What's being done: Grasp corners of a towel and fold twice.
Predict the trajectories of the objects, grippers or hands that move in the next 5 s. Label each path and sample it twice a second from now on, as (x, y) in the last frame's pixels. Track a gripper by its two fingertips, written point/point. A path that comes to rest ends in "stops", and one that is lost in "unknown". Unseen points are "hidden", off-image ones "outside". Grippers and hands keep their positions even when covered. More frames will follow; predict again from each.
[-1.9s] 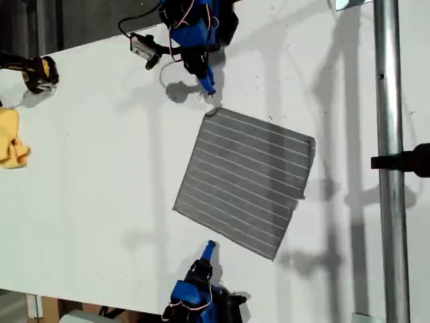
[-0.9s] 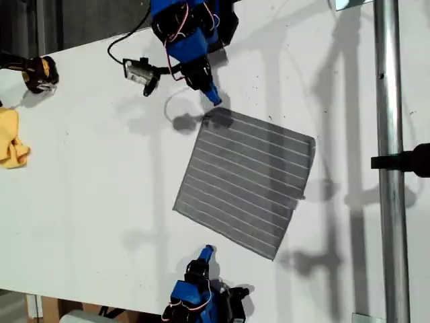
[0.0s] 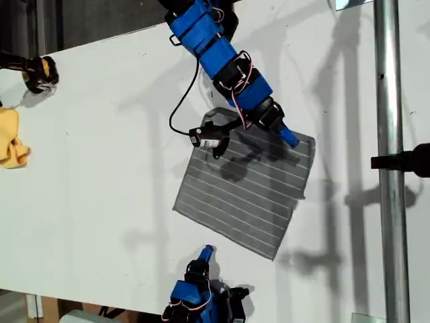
grey striped towel: (244, 181) (244, 181) (244, 181) (244, 181) (244, 181) (244, 181) (242, 180) (239, 178) (236, 176) stops
robot's left gripper: (211, 244)/(211, 244) (211, 244)/(211, 244) (211, 244)/(211, 244) (211, 244)/(211, 244) (211, 244)/(211, 244) (211, 244)/(211, 244) (211, 244)/(211, 244) (210, 244)/(210, 244) (210, 243)/(210, 244) (210, 245)/(210, 245) (233, 244)/(233, 244)
robot's right gripper: (284, 139)/(292, 147) (289, 133)/(307, 146) (292, 135)/(310, 150) (295, 137)/(313, 152) (294, 137)/(311, 151) (287, 131)/(299, 140) (283, 126)/(285, 129) (282, 126)/(283, 127) (277, 122)/(277, 122) (274, 124)/(274, 124) (271, 125)/(271, 125)

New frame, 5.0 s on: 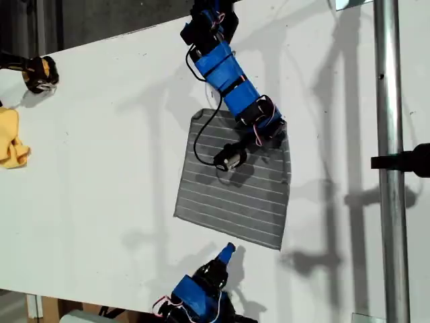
grey striped towel: (234, 176) (234, 176) (234, 176) (234, 176) (234, 175) (233, 174) (232, 172) (231, 170) (221, 171) (211, 171) (209, 170)
robot's left gripper: (233, 244)/(233, 244) (262, 253)/(254, 253) (263, 251)/(244, 250) (262, 243)/(245, 246) (268, 244)/(252, 249) (270, 241)/(258, 245) (264, 240)/(263, 240) (259, 235)/(259, 235) (226, 230)/(225, 231) (194, 217)/(193, 217) (180, 208)/(179, 209)
robot's right gripper: (271, 125)/(271, 125) (271, 125)/(271, 125) (271, 125)/(271, 125) (270, 124)/(270, 124) (270, 124)/(270, 124) (270, 124)/(270, 124) (270, 126)/(270, 126) (270, 126)/(270, 126) (238, 122)/(238, 122) (200, 118)/(200, 118) (180, 109)/(180, 109)

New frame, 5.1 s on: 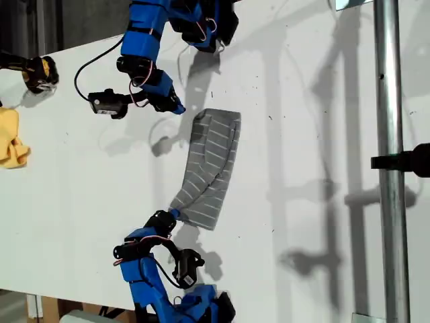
robot's left gripper: (179, 208)/(179, 208) (189, 214)/(188, 215) (201, 221)/(197, 224) (199, 229)/(189, 238) (200, 231)/(189, 240) (200, 232)/(190, 241) (200, 234)/(191, 243) (200, 234)/(191, 243) (200, 235)/(192, 242) (198, 236)/(186, 245) (196, 225)/(183, 237)
robot's right gripper: (178, 107)/(178, 107) (197, 110)/(197, 110) (218, 110)/(226, 128) (221, 109)/(231, 129) (225, 111)/(235, 132) (227, 119)/(236, 139) (228, 118)/(235, 135) (221, 117)/(223, 122) (221, 119)/(221, 119) stops

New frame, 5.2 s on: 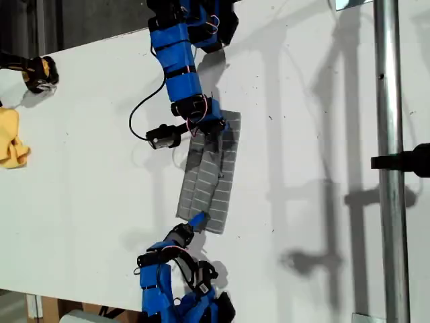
grey striped towel: (210, 172) (209, 174) (208, 176) (208, 176) (207, 176) (201, 175) (194, 173) (196, 174) (199, 174) stops
robot's left gripper: (194, 228)/(183, 241) (198, 231)/(189, 241) (195, 231)/(194, 232) (189, 228)/(189, 229) (176, 219)/(175, 220) (164, 217)/(163, 218) (165, 218)/(165, 219) (180, 221)/(180, 221) (196, 231)/(195, 232) (195, 231)/(193, 235) (200, 233)/(194, 243)
robot's right gripper: (221, 122)/(222, 122) (221, 121)/(221, 122) (221, 122)/(221, 122) (218, 123)/(218, 123) (198, 122)/(198, 122) (178, 115)/(178, 115) (172, 109)/(172, 109) (195, 112)/(195, 113) (210, 116)/(210, 117) (213, 115)/(214, 115) (215, 112)/(223, 128)

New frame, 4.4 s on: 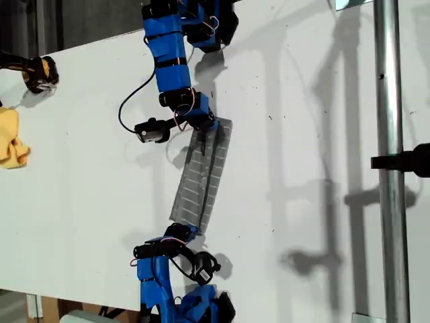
grey striped towel: (202, 175) (202, 174) (202, 174) (202, 174) (202, 174) (202, 174) (203, 174) (201, 172) (199, 169) (199, 166) (199, 162)
robot's left gripper: (195, 231)/(194, 234) (200, 230)/(195, 239) (186, 242)/(182, 253) (194, 241)/(193, 244) (199, 239)/(198, 243) (201, 240)/(200, 244) stops
robot's right gripper: (212, 116)/(212, 116) (217, 112)/(224, 125) (199, 93)/(202, 116) (216, 77)/(211, 96) (225, 86)/(222, 110) (215, 104)/(212, 128) (216, 116)/(215, 136) (209, 124)/(209, 129) (203, 106)/(203, 107) (203, 91)/(203, 91) (186, 136)/(186, 137)

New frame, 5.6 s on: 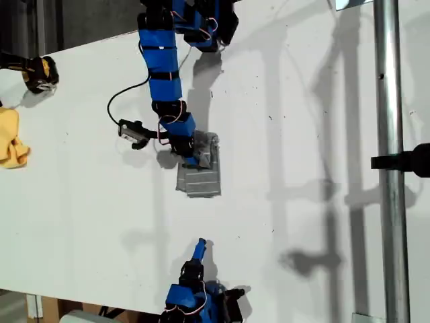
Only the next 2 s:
robot's right gripper: (191, 160)/(191, 161) (192, 174)/(192, 180) (173, 173)/(172, 179) (165, 135)/(164, 136) (192, 106)/(191, 107)

